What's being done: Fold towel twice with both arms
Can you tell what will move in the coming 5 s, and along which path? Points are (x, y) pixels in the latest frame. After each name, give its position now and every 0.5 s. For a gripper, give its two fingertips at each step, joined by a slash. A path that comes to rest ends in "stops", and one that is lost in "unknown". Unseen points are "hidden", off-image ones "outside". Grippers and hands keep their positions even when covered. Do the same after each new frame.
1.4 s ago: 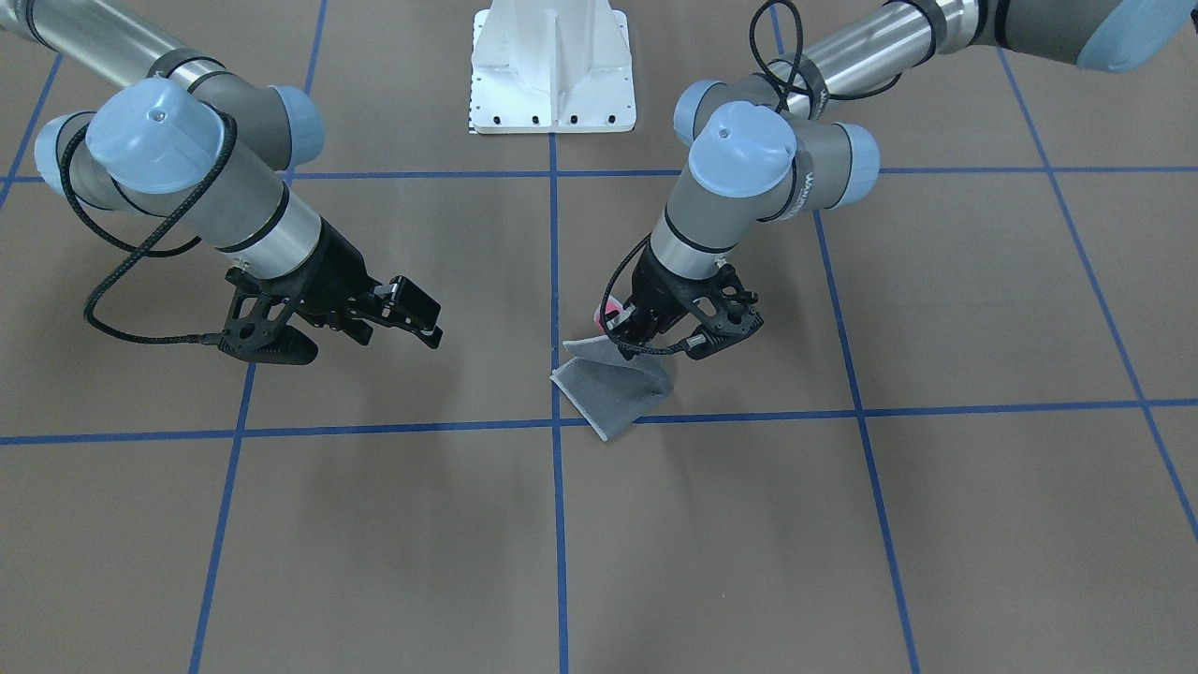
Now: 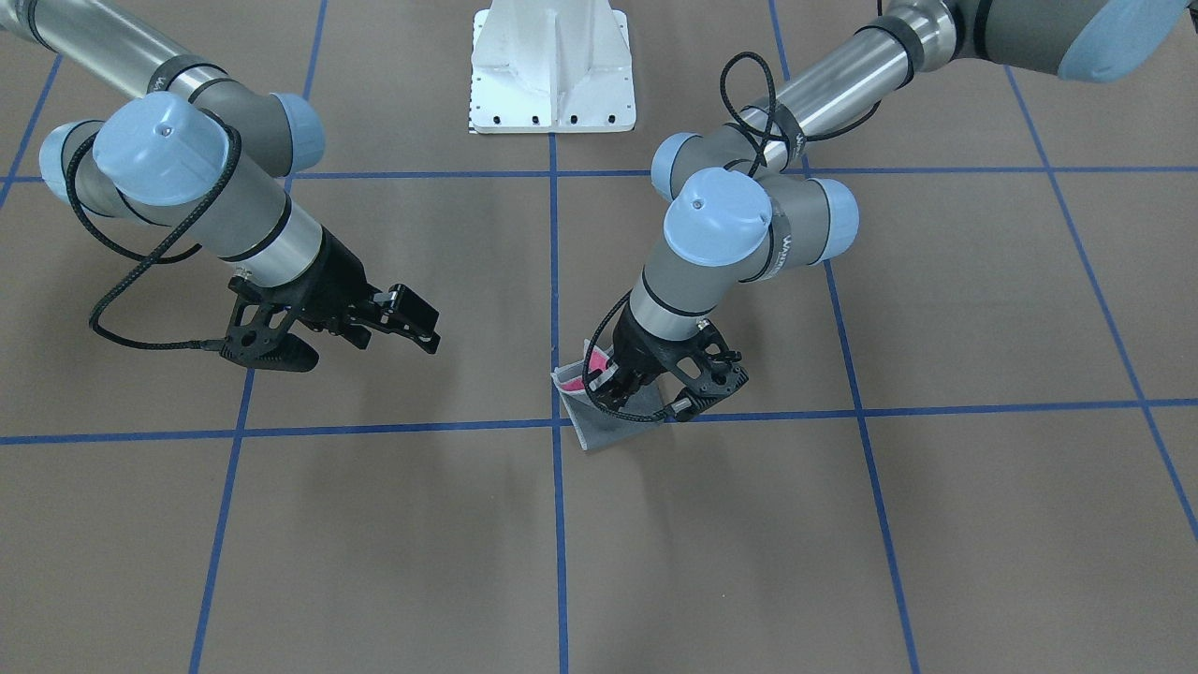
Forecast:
robot's left gripper: (612, 407)/(611, 407) (615, 419)/(613, 420) (628, 409)/(586, 432) (624, 408)/(568, 438) (631, 412)/(575, 443) (646, 421)/(593, 453) (652, 428)/(600, 461) (646, 435)/(591, 468) (736, 439)/(681, 473) (943, 426)/(889, 443) outside/(1133, 403)
robot's right gripper: (434, 348)/(371, 344) (435, 348)/(372, 344) (436, 349)/(373, 345) (436, 352)/(373, 347) (440, 351)/(377, 346) (442, 350)/(379, 346) (442, 350)/(379, 346) (445, 348)/(382, 345) (477, 338)/(412, 343) (492, 336)/(426, 350) (391, 348)/(312, 358)

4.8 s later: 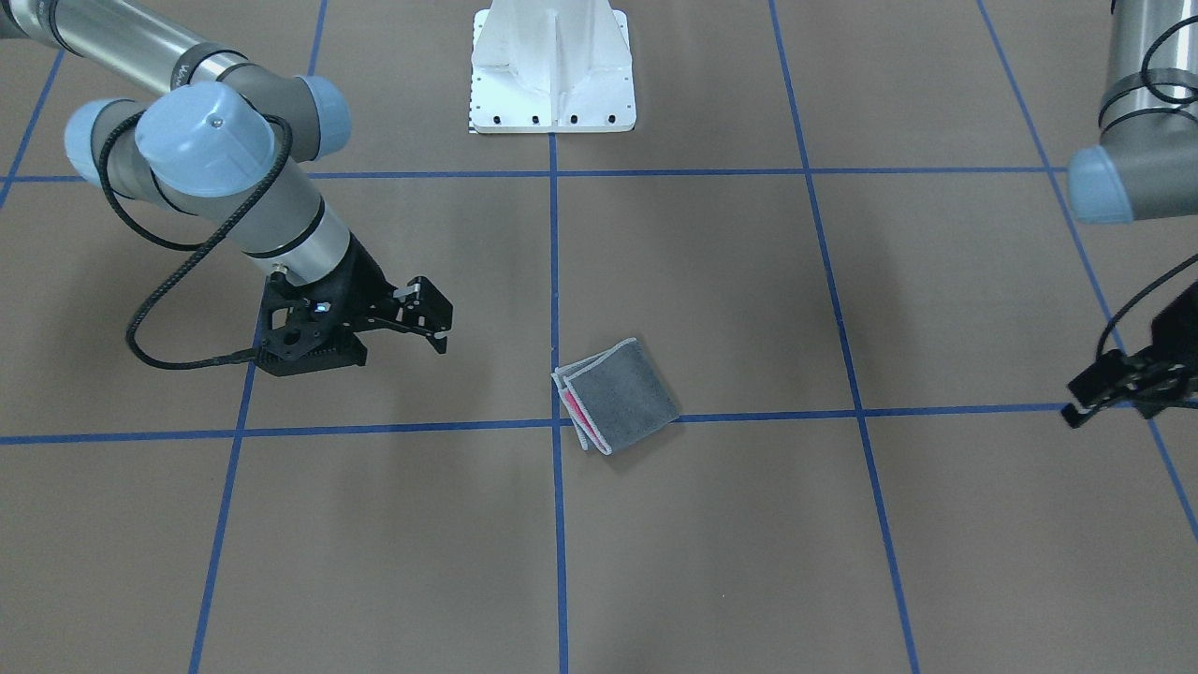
robot's left gripper: (1140, 412)/(1071, 419) outside/(1172, 350) outside outside outside outside outside/(1195, 203) outside stops
robot's right gripper: (442, 349)/(369, 360) (212, 344)/(115, 357) outside outside outside outside outside outside outside stops

